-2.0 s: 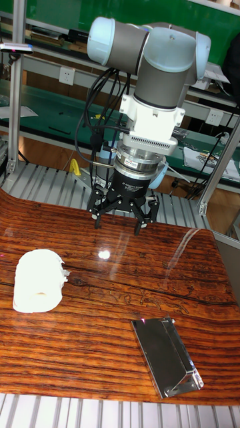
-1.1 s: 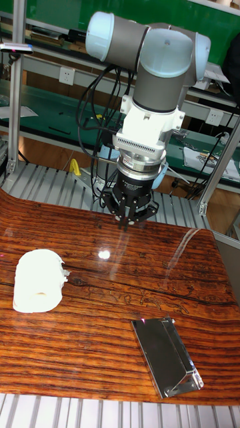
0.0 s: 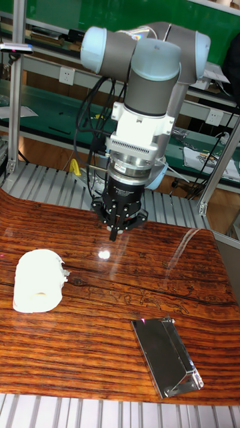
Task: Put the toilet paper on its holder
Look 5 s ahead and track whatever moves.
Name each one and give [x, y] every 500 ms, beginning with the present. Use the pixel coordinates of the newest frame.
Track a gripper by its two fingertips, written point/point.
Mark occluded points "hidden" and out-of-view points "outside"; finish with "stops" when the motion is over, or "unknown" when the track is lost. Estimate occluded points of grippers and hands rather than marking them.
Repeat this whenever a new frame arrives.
black two-finger gripper: [111, 240]/[114, 240] [107, 242]/[111, 243] [106, 241]/[109, 242] [104, 241]/[108, 242] [103, 240]/[106, 241] [101, 240]/[104, 241] [88, 242]/[95, 243] [68, 245]/[82, 248] [50, 249]/[73, 252] [38, 253]/[68, 255] [34, 259]/[67, 259]

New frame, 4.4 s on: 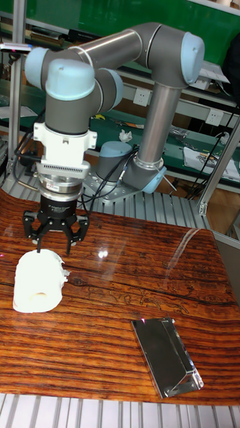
black two-finger gripper: [39, 252]/[68, 254] [35, 258]/[67, 258] [30, 262]/[64, 261] [22, 263]/[58, 263] [22, 266]/[58, 266] [23, 270]/[59, 269] [23, 273]/[60, 272] [24, 278]/[60, 276] [25, 282]/[59, 280] [29, 286]/[56, 284] [26, 286]/[50, 285]

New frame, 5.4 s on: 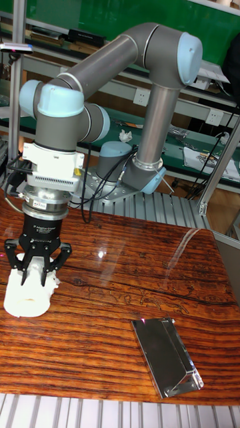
white toilet paper roll: [31, 285] [41, 277] [51, 268] [70, 262] [96, 257] [115, 257] [132, 258] [141, 266] [146, 272] [142, 273] [142, 276]
black two-finger gripper: [23, 285]/[43, 286] [33, 276]/[53, 277] [43, 267]/[64, 268] [63, 261]/[83, 262] [90, 258]/[109, 259] [112, 258]/[130, 258] [131, 260]/[149, 259] [140, 268]/[159, 266] [146, 273]/[164, 271] [142, 275]/[160, 273] [143, 278]/[160, 276]

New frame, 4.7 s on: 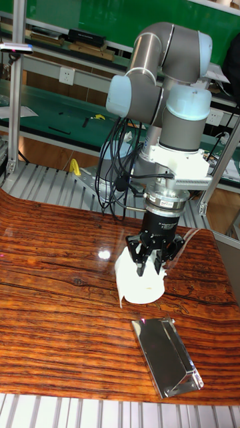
white toilet paper roll: [140, 274] [144, 278] [147, 281] [150, 285] [155, 292] [157, 298] [158, 302] [162, 308] [166, 316] [171, 323] [175, 333]
black two-finger gripper: [140, 276]/[158, 274] [144, 279]/[162, 278] [148, 283]/[166, 281] [151, 287]/[169, 284] [155, 294]/[174, 292] [158, 301]/[177, 298] [159, 305]/[178, 302] [164, 312]/[182, 308] [169, 320]/[188, 316] [174, 326]/[194, 321] [178, 335]/[197, 329]

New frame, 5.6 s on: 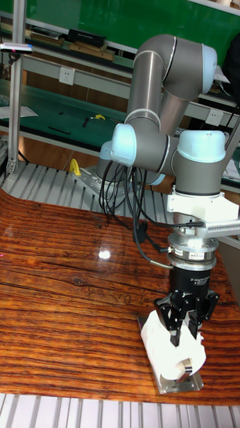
white toilet paper roll: [174, 343] [169, 343] [166, 343] [162, 342] [158, 340] [155, 340] [153, 341] [150, 339] [149, 339] stops
metal toilet paper holder: [170, 355] [167, 355] [165, 356] [162, 356] [158, 355] [155, 355] [154, 356] [151, 355] stops
black two-finger gripper: [175, 346]/[195, 339] [170, 346]/[190, 341] [166, 346]/[186, 342] [162, 344]/[183, 341] [159, 342]/[179, 340] [156, 342]/[176, 341] [153, 343]/[174, 342] [149, 341]/[170, 341] [146, 338]/[169, 339] [143, 333]/[170, 333] [138, 325]/[163, 325]

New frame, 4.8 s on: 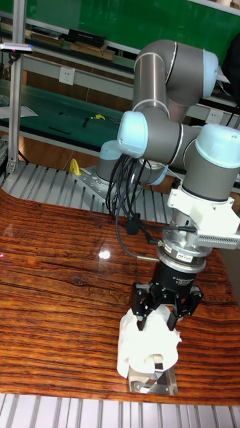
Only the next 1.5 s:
black two-finger gripper: [141, 330]/[171, 330] [135, 319]/[155, 320] [98, 306]/[110, 307] [61, 293]/[64, 294]

